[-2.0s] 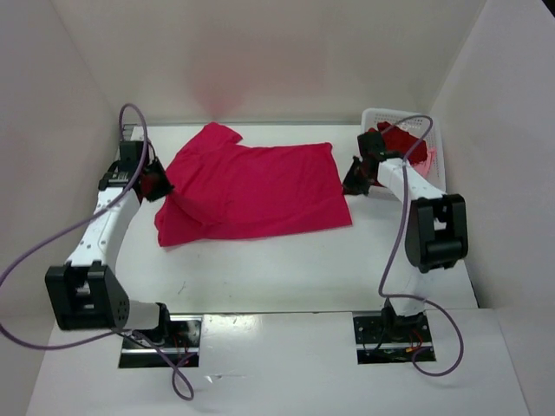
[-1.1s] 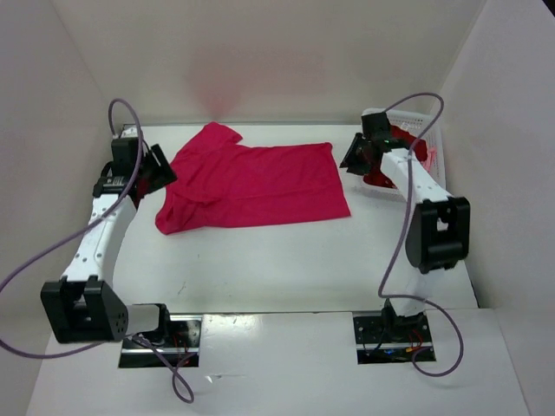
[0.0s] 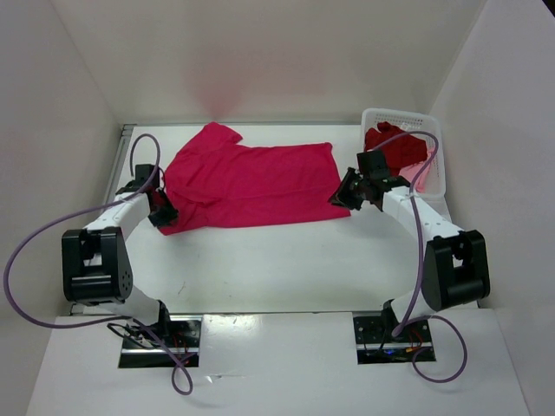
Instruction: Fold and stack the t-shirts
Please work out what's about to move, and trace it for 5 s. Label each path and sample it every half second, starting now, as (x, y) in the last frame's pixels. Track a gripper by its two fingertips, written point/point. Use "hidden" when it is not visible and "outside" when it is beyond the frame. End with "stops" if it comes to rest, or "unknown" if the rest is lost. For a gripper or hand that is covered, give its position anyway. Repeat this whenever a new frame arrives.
crimson t-shirt: (247, 185) (246, 185) (244, 186) (241, 187) (241, 187) (241, 187) (242, 188) (248, 194) (255, 208) stops
robot's left gripper: (171, 224)/(174, 222) (161, 222)/(161, 222) (156, 218)/(156, 218) (136, 216)/(157, 200) (156, 213)/(163, 208) (165, 232)/(178, 223) (168, 233)/(175, 226) (171, 228)/(171, 228) (168, 249)/(182, 234) (184, 223)/(184, 223) (192, 215)/(196, 211)
robot's right gripper: (330, 201)/(332, 202) (327, 198)/(331, 202) (338, 204)/(342, 209) (343, 211)/(349, 217) (339, 198)/(346, 204) (332, 224)/(339, 230) (329, 218)/(333, 222) (337, 221)/(337, 221) (350, 244)/(351, 246) (346, 232)/(347, 233) (336, 227)/(336, 227)

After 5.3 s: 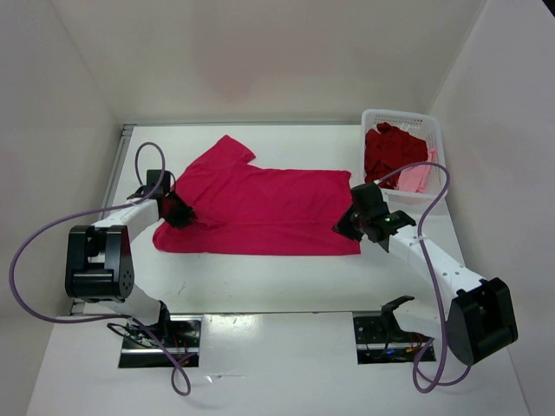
robot's left gripper: (192, 222)/(195, 218) (196, 225)/(201, 220) (205, 219)/(207, 216) (217, 205)/(223, 200) (220, 192)/(232, 182) (213, 205)/(213, 205) (216, 212)/(216, 212) (233, 206)/(233, 206) (220, 228)/(220, 228) (221, 238)/(223, 237) (217, 271)/(219, 269)
robot's right gripper: (334, 228)/(334, 228) (331, 227)/(331, 227) (330, 227)/(330, 227) (330, 227)/(330, 227) (327, 228)/(327, 228) (326, 229)/(326, 229) (326, 229)/(326, 229) (325, 230)/(325, 230) (296, 242)/(296, 242) (290, 243)/(290, 243) (302, 263)/(302, 263)

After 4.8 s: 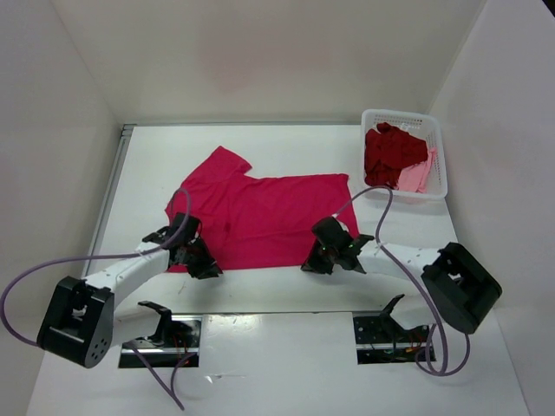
robot's left gripper: (218, 275)/(221, 273) (227, 174)/(229, 173) (220, 136)/(229, 134) (212, 142)/(222, 140) (218, 146)/(226, 145) (222, 146)/(222, 146) (217, 136)/(217, 136) (224, 145)/(224, 145) (228, 138)/(228, 138) (229, 145)/(229, 145) (223, 140)/(223, 140)
robot's right gripper: (304, 269)/(304, 269) (287, 235)/(287, 235) (288, 227)/(288, 227) (290, 224)/(290, 224) (289, 226)/(289, 226) (294, 217)/(297, 218) (311, 182)/(317, 185) (338, 166)/(343, 169) (340, 170)/(345, 173) stops

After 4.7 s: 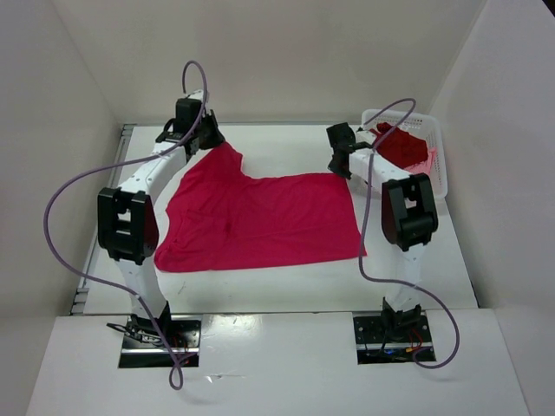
crimson t-shirt: (253, 218) (255, 225) (257, 232) (259, 234) stops
robot's left gripper: (224, 139)/(224, 139) (204, 162)/(204, 162) (193, 193)/(193, 193) (188, 208)/(188, 208) (192, 224)/(196, 223) (194, 195)/(202, 193) (177, 206)/(189, 200) (175, 207)/(189, 200) (184, 206)/(188, 204) (182, 207)/(182, 207) (171, 213)/(171, 213)
robot's right gripper: (341, 173)/(341, 173) (346, 187)/(346, 187) (348, 195)/(348, 195) (353, 204)/(353, 204) (354, 204)/(354, 205) (335, 199)/(335, 199) (232, 213)/(232, 213) (206, 214)/(215, 213) (215, 219)/(225, 218) (219, 228)/(219, 228) (236, 245)/(236, 245)

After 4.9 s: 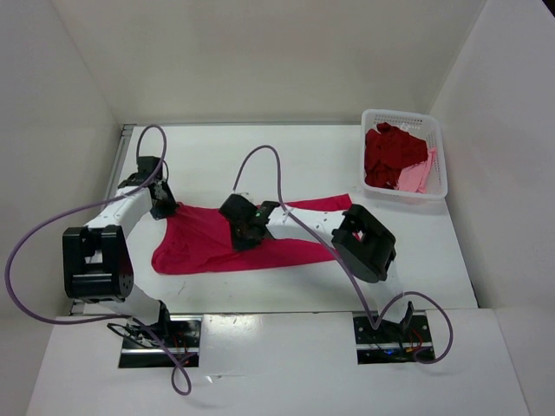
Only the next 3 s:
crimson t-shirt: (256, 237) (256, 237) (256, 237) (256, 237) (256, 230) (255, 221) (255, 220)
robot's left gripper: (172, 215)/(172, 215) (161, 212)/(179, 203) (183, 219)/(186, 218) (190, 234)/(192, 233) (187, 232)/(190, 231) (186, 226)/(191, 224) (191, 216)/(198, 214)
robot's right gripper: (237, 250)/(237, 250) (233, 253)/(239, 252) (254, 197)/(260, 198) (232, 212)/(242, 209) (227, 210)/(227, 210) (239, 193)/(244, 193) (244, 187)/(250, 186)

